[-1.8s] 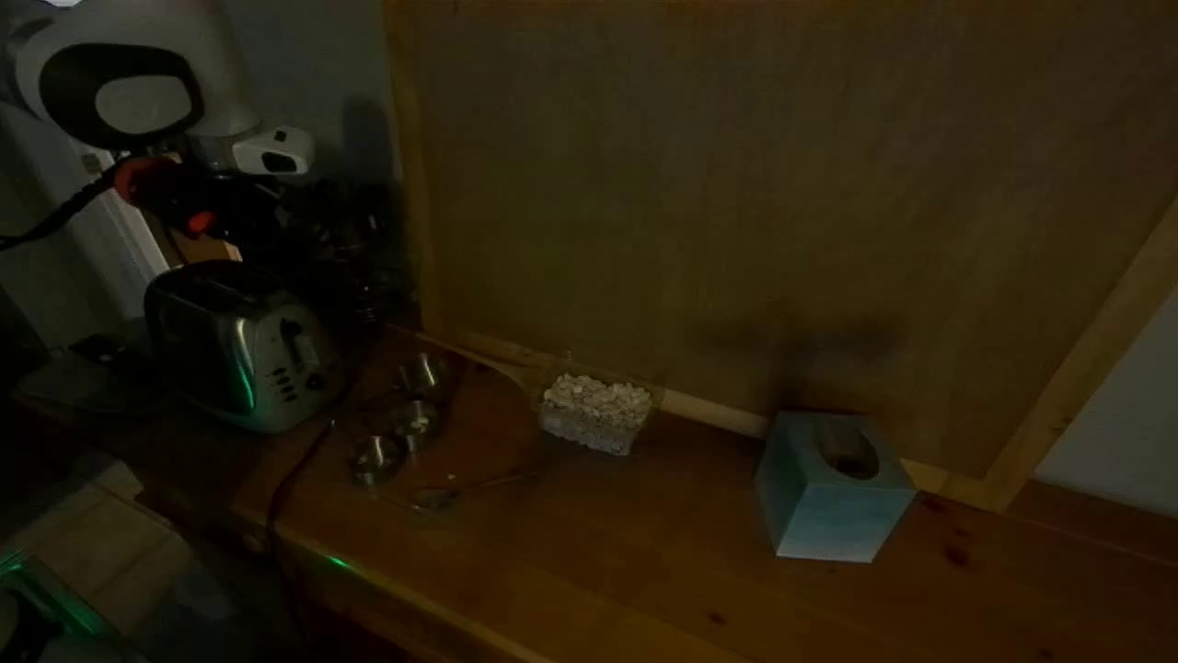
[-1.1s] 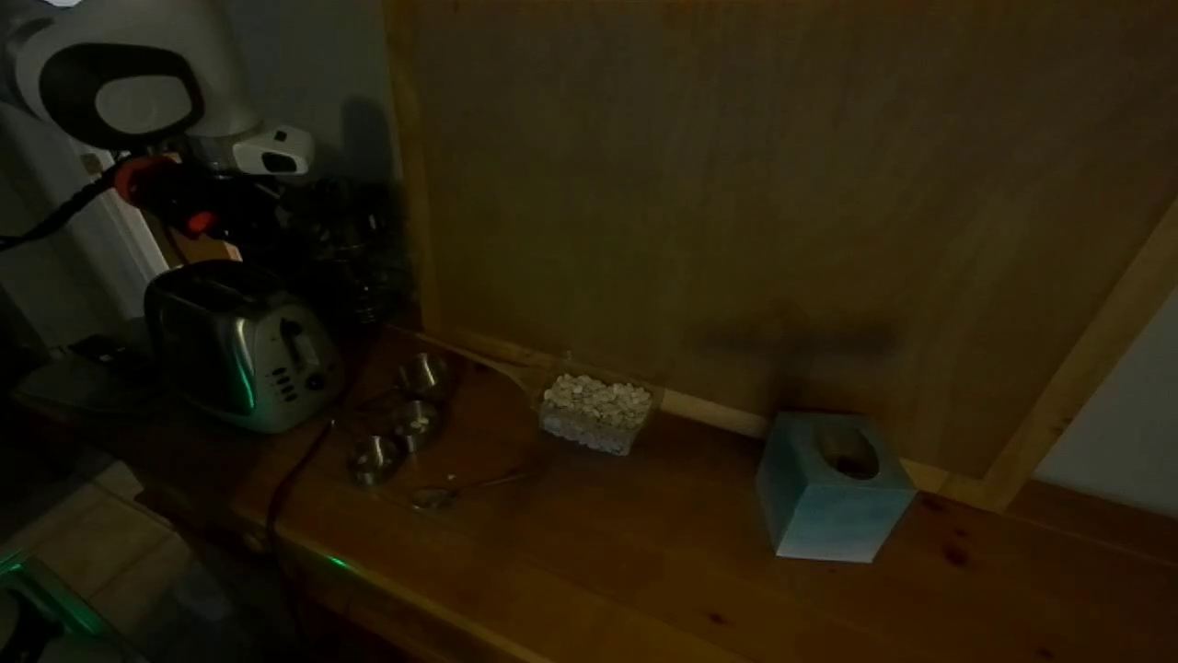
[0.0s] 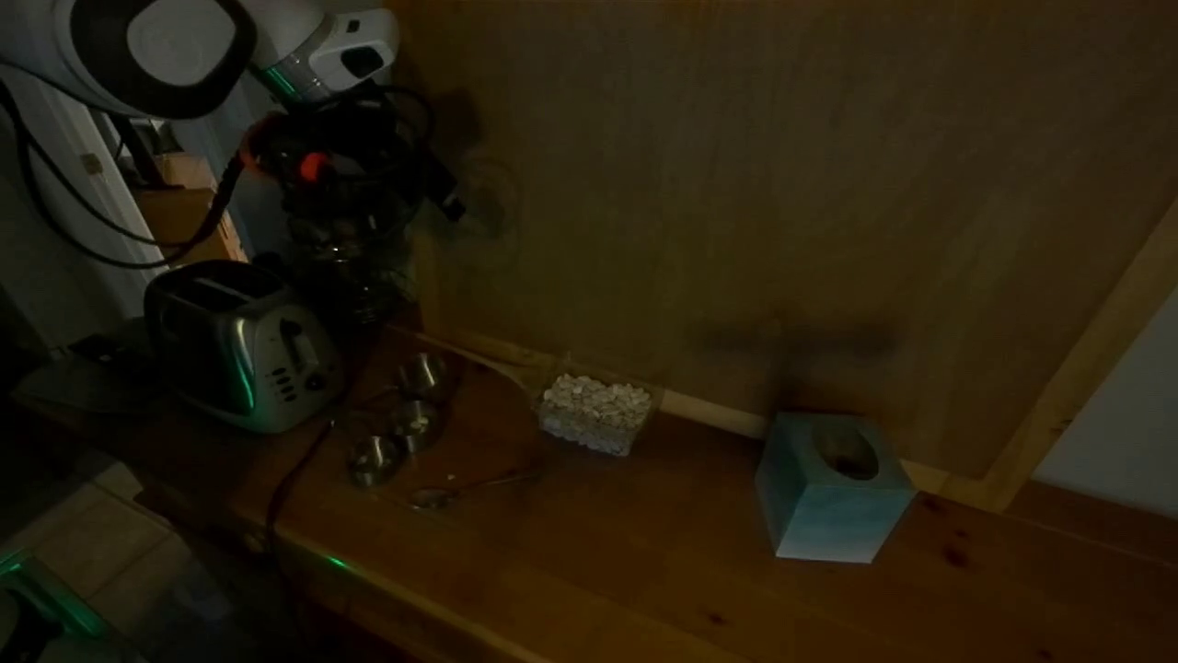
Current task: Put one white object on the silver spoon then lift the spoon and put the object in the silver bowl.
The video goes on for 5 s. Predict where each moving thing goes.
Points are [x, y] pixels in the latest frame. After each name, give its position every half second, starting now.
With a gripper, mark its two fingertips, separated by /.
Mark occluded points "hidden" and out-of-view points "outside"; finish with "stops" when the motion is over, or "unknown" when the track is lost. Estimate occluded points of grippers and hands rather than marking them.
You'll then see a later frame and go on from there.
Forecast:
gripper: [459, 214]/[420, 201] [483, 228]/[443, 215] [503, 271]/[450, 264] [510, 281]/[454, 274] [537, 348]/[482, 328] [575, 376]/[519, 355] [612, 388]/[559, 366] [622, 401]/[586, 385] [619, 410]/[606, 405] [614, 406]/[613, 405] [606, 396]/[605, 395]

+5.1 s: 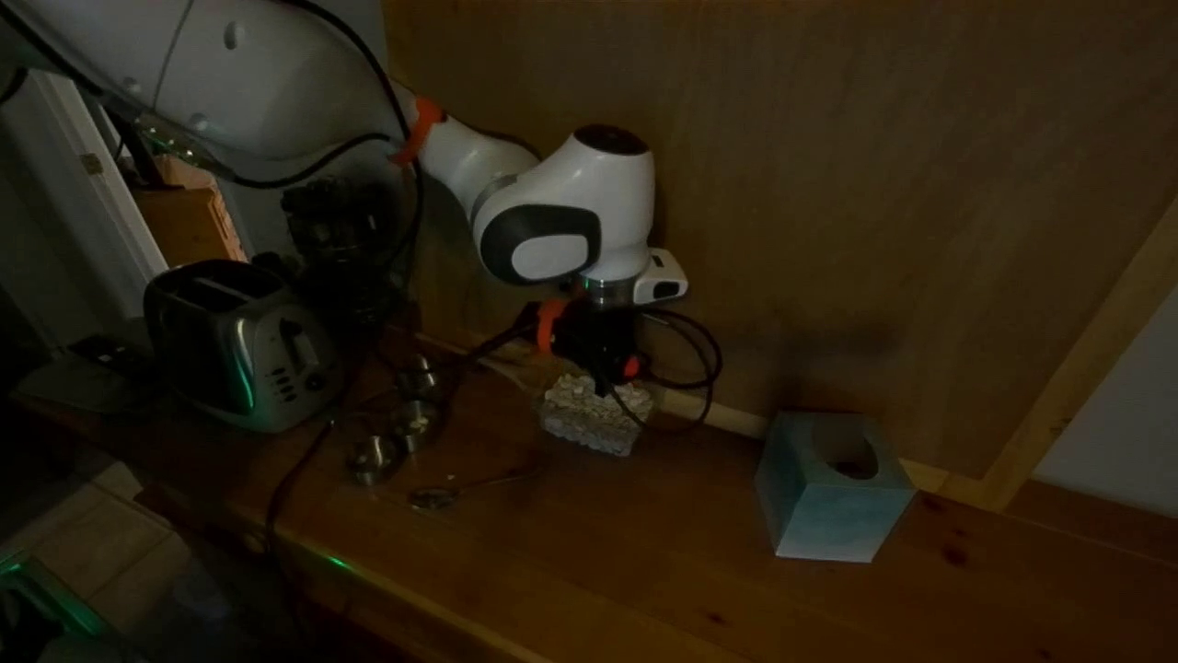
small white piece: [600, 396] [552, 425] [484, 459] [429, 484] [424, 488] [431, 488] stops
gripper: [604, 394]/[603, 394] [558, 419]/[558, 418] [482, 454]/[481, 454] [426, 480]/[426, 479] [414, 472]/[414, 471] [432, 478]/[432, 477] [430, 487]/[429, 486] [437, 489]/[436, 488] [437, 492]/[437, 492] [443, 509]/[432, 480] [487, 511]/[462, 457]

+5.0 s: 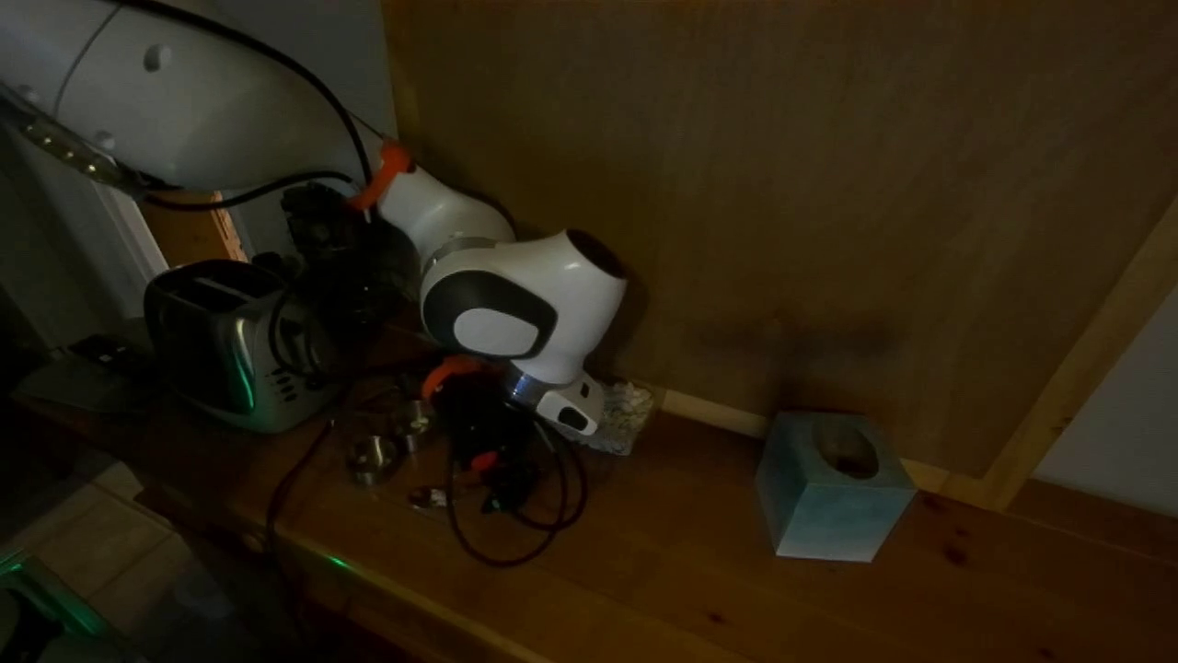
silver spoon: [464, 490] [464, 490] [464, 490] [464, 490] [469, 499] [466, 487] [460, 456] [453, 424] [443, 421] [452, 420] [460, 425]
small white piece: [436, 495] [436, 495] [436, 495] [438, 499] [442, 510] [440, 500] [436, 466] [433, 430] [423, 422] [433, 425] [435, 431]
gripper: [487, 511]/[462, 457] [502, 501]/[481, 459] [493, 509]/[474, 468] [490, 507]/[479, 484] [487, 500]/[485, 496] [485, 490]/[483, 486] [483, 459]/[482, 455] [472, 420]/[470, 416] [462, 412]/[461, 409] [475, 414]/[474, 411] [482, 430]/[481, 427]

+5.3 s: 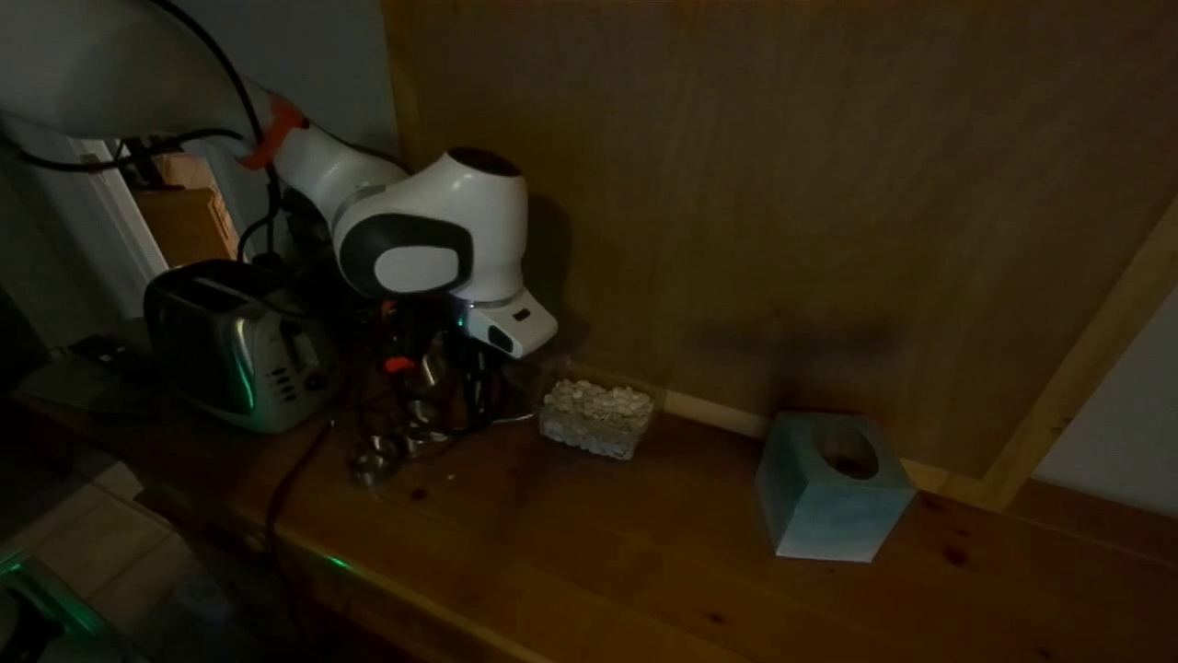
silver spoon: [464, 429] [454, 429] [447, 432] [442, 426] [424, 413] [412, 397] [429, 385] [446, 372] [454, 362] [451, 355] [448, 347]
small white piece: [434, 436] [424, 432] [418, 429] [410, 422] [390, 413] [380, 400] [397, 389] [415, 378] [425, 370] [425, 360] hidden
gripper: [478, 429]/[478, 426] [462, 434]/[462, 431] [449, 439]/[449, 435] [448, 431]/[449, 427] [429, 419]/[429, 416] [414, 392]/[414, 388] [445, 369]/[445, 365] [452, 368]/[451, 365] [462, 366]/[462, 362] [462, 353]/[462, 349] [463, 340]/[462, 337]

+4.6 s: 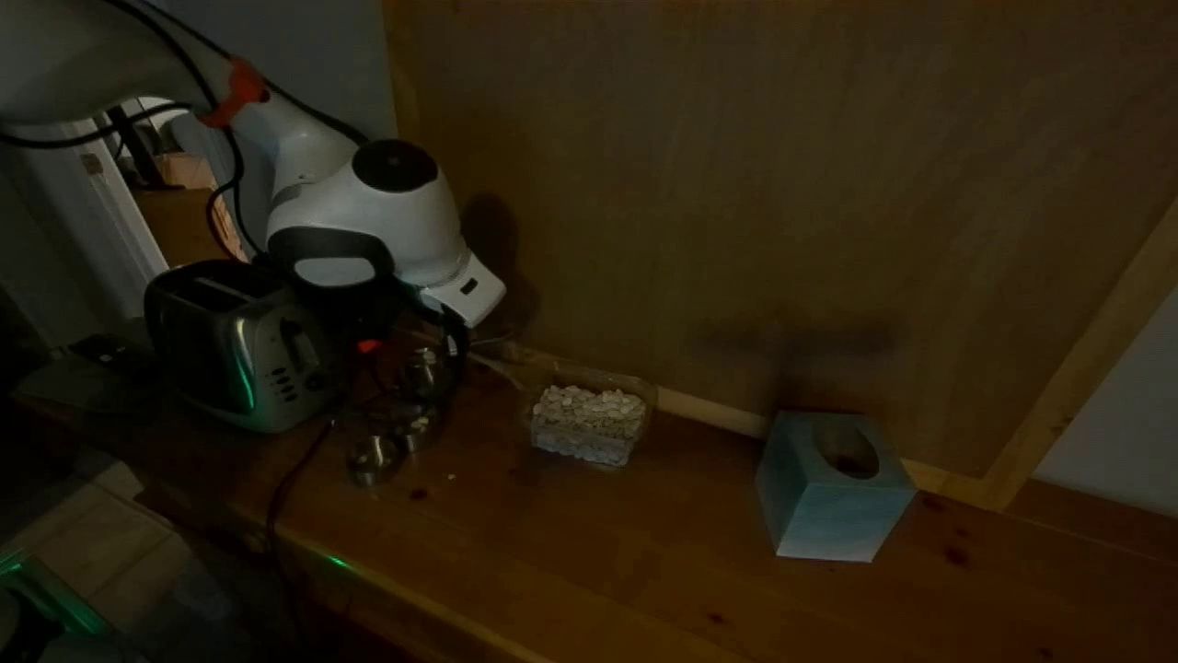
gripper: [463, 350]/[462, 347] [463, 341]/[462, 337] [461, 337]/[459, 333] [445, 333]/[443, 329] [440, 329]/[437, 326] [452, 325]/[449, 322] [454, 326]/[451, 323] [459, 330]/[456, 326] [460, 327]/[457, 324] [461, 326]/[458, 323] [475, 330]/[473, 327]

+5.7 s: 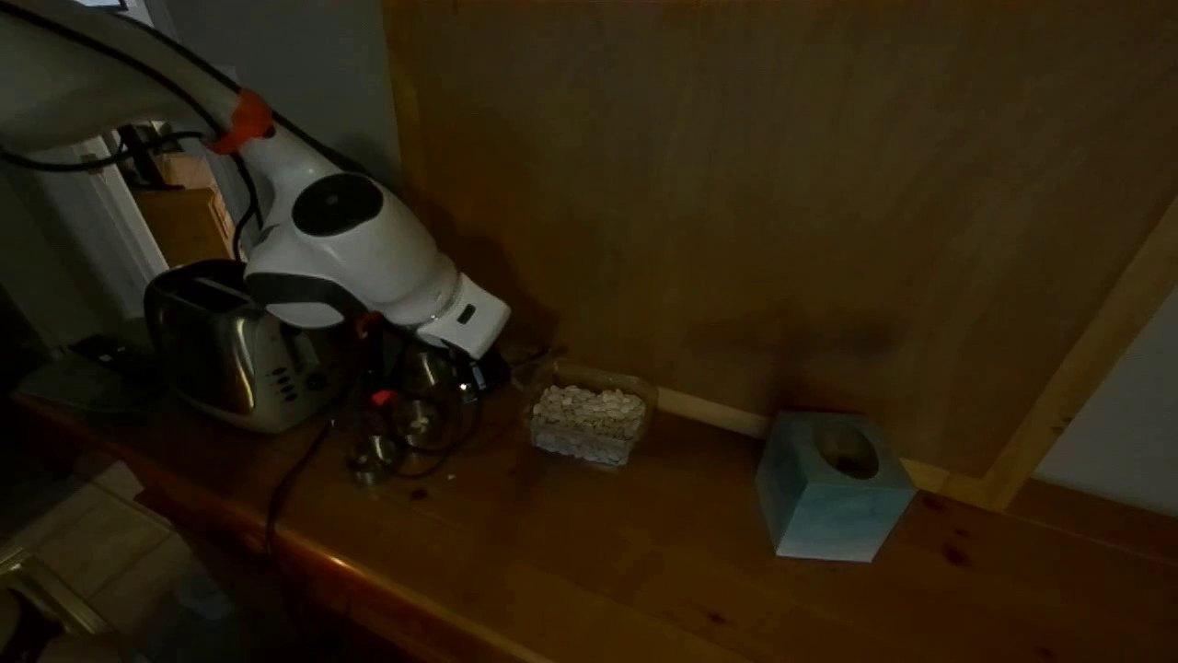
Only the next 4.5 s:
silver spoon: [501, 370] [501, 367] [504, 377] [510, 393] [515, 409] [506, 433] [499, 459] [497, 470] [497, 476] [497, 481]
gripper: [504, 378]/[504, 374] [504, 375]/[503, 371] [514, 367]/[513, 363] [537, 390]/[537, 386] [521, 411]/[522, 407] [504, 438]/[505, 434] [501, 465]/[502, 461] [494, 482]/[495, 477] stops

